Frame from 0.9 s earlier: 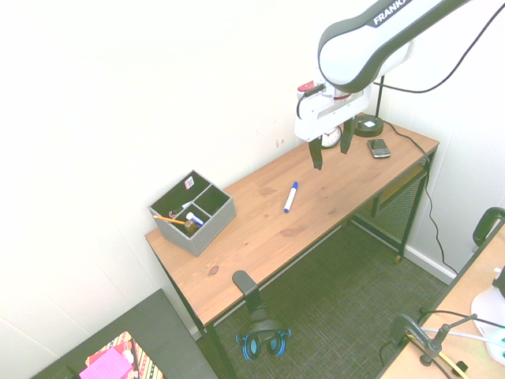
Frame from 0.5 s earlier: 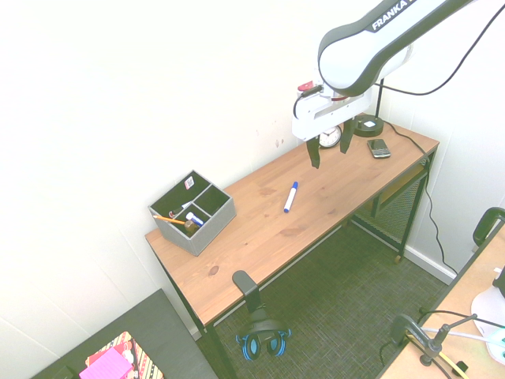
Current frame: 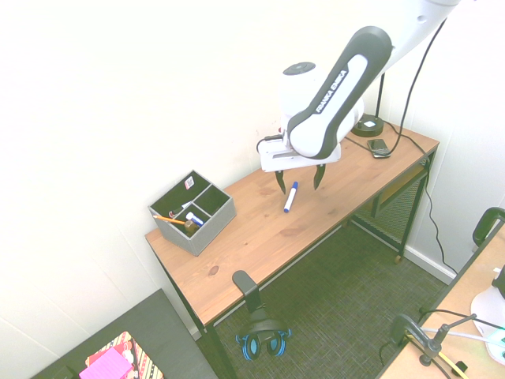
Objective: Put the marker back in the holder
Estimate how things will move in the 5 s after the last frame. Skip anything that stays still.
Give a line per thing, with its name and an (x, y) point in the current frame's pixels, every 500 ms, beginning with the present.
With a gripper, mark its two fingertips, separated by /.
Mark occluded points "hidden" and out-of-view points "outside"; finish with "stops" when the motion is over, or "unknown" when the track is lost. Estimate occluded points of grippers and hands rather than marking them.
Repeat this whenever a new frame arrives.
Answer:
blue and white marker: (290, 197) (290, 197) (290, 197) (290, 197) (287, 197) (267, 191) (226, 194) (213, 199) (215, 208) (214, 214) (214, 214)
robot gripper: (285, 194)/(315, 189) (282, 199)/(308, 196) (279, 203)/(301, 202) (277, 208)/(295, 208) (282, 206)/(289, 206) (264, 202)/(270, 202) (221, 199)/(228, 201) (208, 201)/(215, 204) (211, 205)/(221, 207) (223, 202)/(242, 203) (263, 190)/(288, 184)

